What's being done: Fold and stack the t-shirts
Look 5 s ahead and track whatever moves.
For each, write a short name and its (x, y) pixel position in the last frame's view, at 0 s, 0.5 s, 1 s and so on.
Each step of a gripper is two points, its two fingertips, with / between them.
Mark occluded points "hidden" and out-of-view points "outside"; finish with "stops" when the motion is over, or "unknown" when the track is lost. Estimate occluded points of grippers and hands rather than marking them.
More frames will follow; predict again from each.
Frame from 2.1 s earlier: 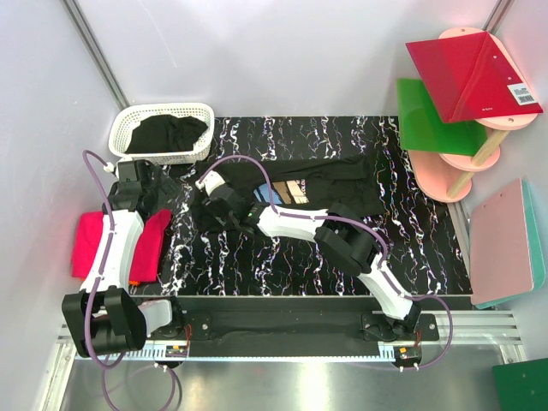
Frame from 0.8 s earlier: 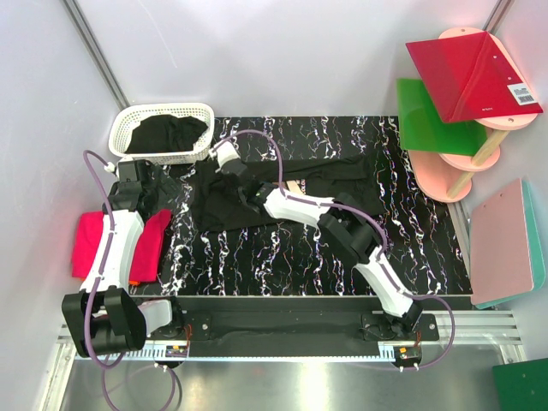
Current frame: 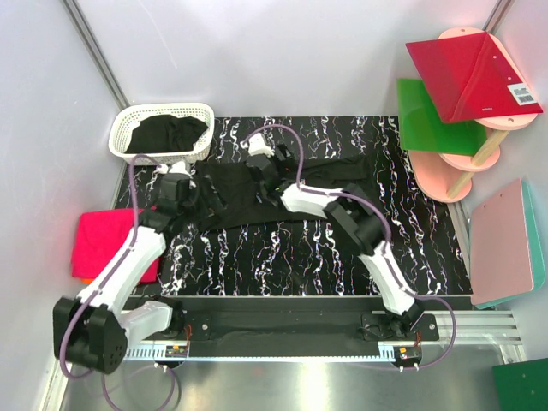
black t-shirt with colour print: (287, 193) (287, 193) (287, 193) (287, 193) (291, 197) (299, 205) (301, 206) (300, 206) (300, 206) (301, 203) (328, 194)
left gripper: (225, 207)/(213, 217) (247, 205)/(227, 209) (257, 197)/(237, 197) (248, 203)/(227, 203) (247, 194)/(229, 194) (251, 172)/(242, 173) (240, 179)/(229, 182) (223, 195)/(208, 200) (221, 210)/(205, 215) (226, 213)/(209, 218) (258, 217)/(240, 221)
right gripper: (283, 149)/(289, 159) (305, 166)/(320, 170) (325, 159)/(339, 163) (326, 161)/(340, 164) (330, 176)/(346, 179) (337, 202)/(356, 204) (322, 182)/(339, 185) (300, 146)/(314, 151) (278, 150)/(289, 154) (278, 157)/(287, 159) (327, 144)/(334, 148)

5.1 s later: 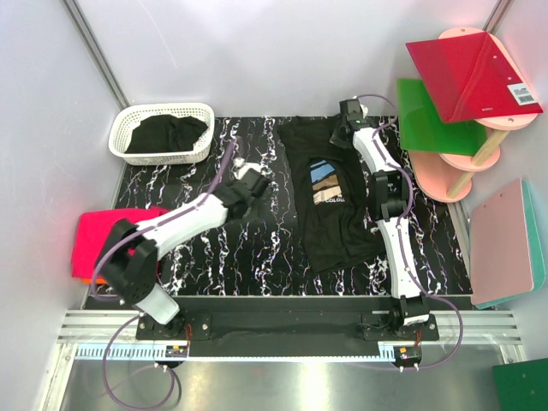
left gripper: (262, 218)/(243, 221) (307, 228)/(289, 229) (319, 239)/(301, 240) (304, 242)/(292, 243) (301, 239)/(286, 239) (312, 253)/(294, 250) (319, 258)/(300, 255) (323, 258)/(304, 256) (320, 255)/(302, 253) (321, 255)/(308, 254) (319, 247)/(306, 247)
right gripper: (332, 142)/(339, 146) (338, 144)/(348, 148) (346, 143)/(360, 149) (348, 160)/(361, 166) (344, 170)/(358, 178) (343, 179)/(358, 187) (343, 182)/(358, 190) stops

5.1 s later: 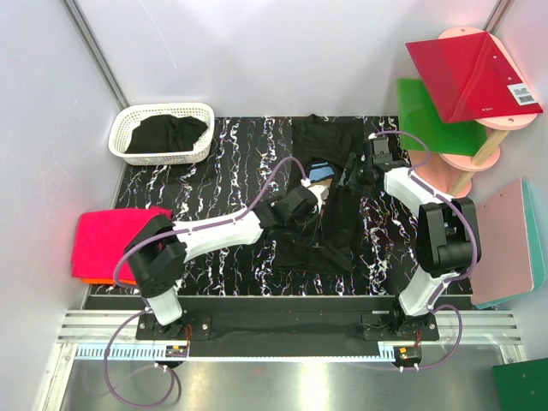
left gripper: (319, 246)/(306, 246) (317, 250)/(301, 250) (304, 240)/(290, 246) (268, 220)/(253, 229) (259, 229)/(239, 231) (261, 234)/(240, 234) (262, 238)/(241, 238) (263, 239)/(242, 239) (264, 241)/(243, 240) stops
right gripper: (339, 184)/(355, 192) (335, 192)/(350, 197) (326, 203)/(340, 207) (300, 231)/(317, 234) (296, 251)/(312, 253) (298, 257)/(312, 258) (295, 256)/(311, 256) (289, 255)/(306, 255) (287, 254)/(304, 254) (292, 255)/(306, 254) (292, 249)/(308, 249)

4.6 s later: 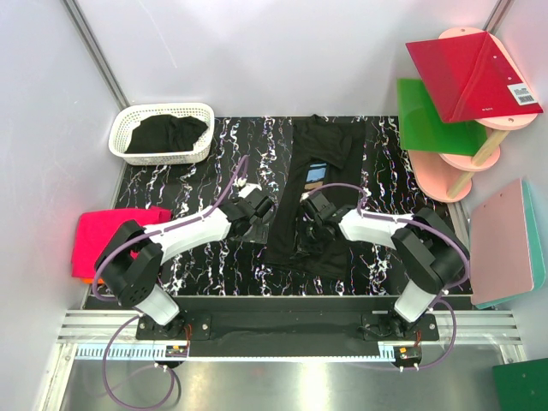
right gripper: (294, 255)/(307, 254) (292, 247)/(308, 247) (308, 256)/(325, 258) (309, 240)/(326, 244) (298, 200)/(313, 205) (294, 180)/(308, 183) (297, 186)/(311, 190) (301, 192)/(315, 195) (303, 195)/(317, 199) (320, 200)/(332, 209) (337, 205)/(347, 219)

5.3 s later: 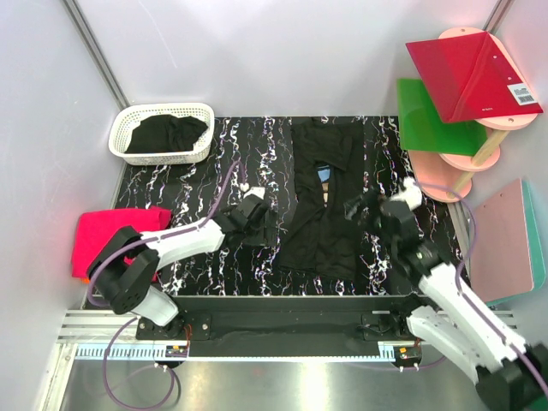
black t-shirt with colour print: (325, 199) (325, 199) (325, 199) (323, 201) (321, 198) (322, 187) (323, 176) (323, 176) (323, 176) (320, 185) (313, 202)
left gripper: (274, 246)/(254, 245) (292, 245)/(275, 247) (295, 255)/(279, 257) (288, 266)/(277, 267) (284, 252)/(277, 253) (291, 214)/(284, 215) (298, 176)/(291, 176) (296, 189)/(289, 191) (293, 203)/(286, 205) (293, 221)/(282, 222) (294, 244)/(276, 244)
right gripper: (346, 207)/(355, 223) (350, 260)/(360, 273) (349, 270)/(358, 281) (348, 271)/(354, 278) (345, 252)/(351, 258) (341, 218)/(347, 223) (337, 183)/(343, 188) (338, 193)/(346, 200) (339, 203)/(350, 212) (338, 211)/(351, 223) (335, 218)/(351, 233)

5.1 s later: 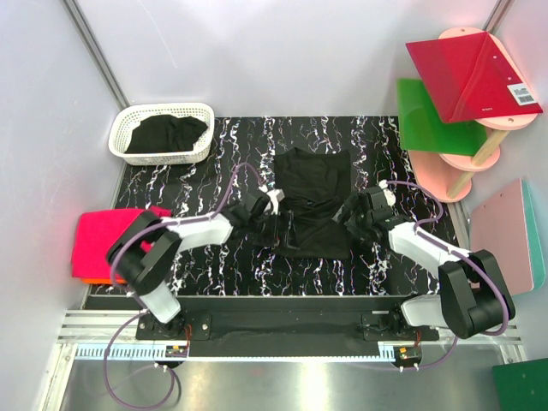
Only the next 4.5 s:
left gripper: (295, 247)/(276, 246) (280, 237)/(265, 237) (292, 208)/(281, 208) (288, 189)/(276, 189) (284, 206)/(269, 207) (288, 218)/(271, 220) (292, 205)/(275, 207) (287, 183)/(272, 189) (269, 200)/(253, 209) (288, 230)/(270, 235)
right gripper: (335, 218)/(351, 234) (332, 215)/(349, 232) (330, 214)/(348, 231) (331, 214)/(349, 232) (330, 215)/(349, 232) (330, 215)/(348, 231) (330, 216)/(348, 231) (331, 216)/(348, 230) (337, 222)/(352, 238) (337, 237)/(352, 253)

